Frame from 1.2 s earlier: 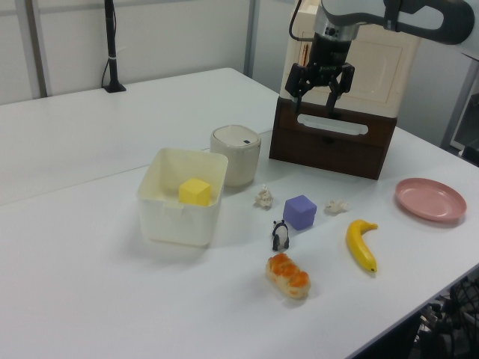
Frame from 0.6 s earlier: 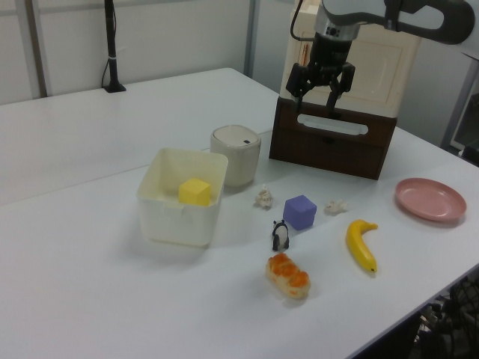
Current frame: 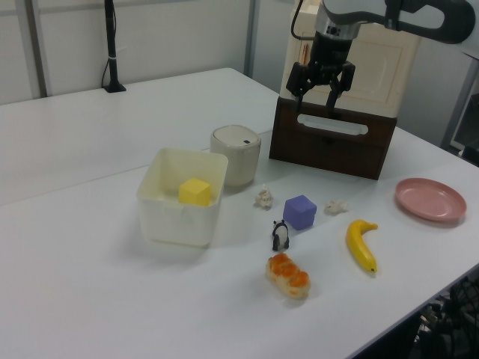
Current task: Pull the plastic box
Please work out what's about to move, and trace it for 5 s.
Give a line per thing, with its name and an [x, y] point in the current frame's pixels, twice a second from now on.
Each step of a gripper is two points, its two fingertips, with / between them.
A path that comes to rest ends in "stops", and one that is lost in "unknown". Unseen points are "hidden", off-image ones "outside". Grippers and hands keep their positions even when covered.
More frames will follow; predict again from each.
translucent white plastic box: [183, 197] [183, 197] [183, 197] [183, 197] [183, 197] [183, 197] [183, 197] [183, 197] [190, 199] [205, 202] [222, 204]
yellow cube: [195, 194] [195, 194] [195, 194] [195, 194] [195, 194] [195, 194] [195, 194] [195, 194] [200, 195] [212, 198] [226, 200]
gripper: [329, 108]/[297, 111] [320, 103]/[289, 105] [293, 110]/[275, 122] [242, 136]/[226, 152] [230, 163]/[224, 183] [226, 166]/[220, 187] [218, 170]/[212, 191] [218, 171]/[213, 193] [225, 177]/[221, 199] [238, 183]/[236, 205] [256, 184]/[256, 205]

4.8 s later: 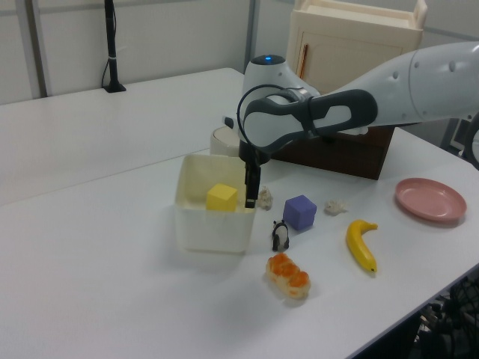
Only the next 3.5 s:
translucent white plastic box: [216, 203] [229, 205] stops
yellow cube: [222, 200] [232, 201] stops
gripper: [249, 185]/[248, 206] [262, 184]/[263, 205] [262, 166]/[249, 185] [290, 135]/[261, 143] [334, 112]/[299, 114] [341, 108]/[306, 109] stops

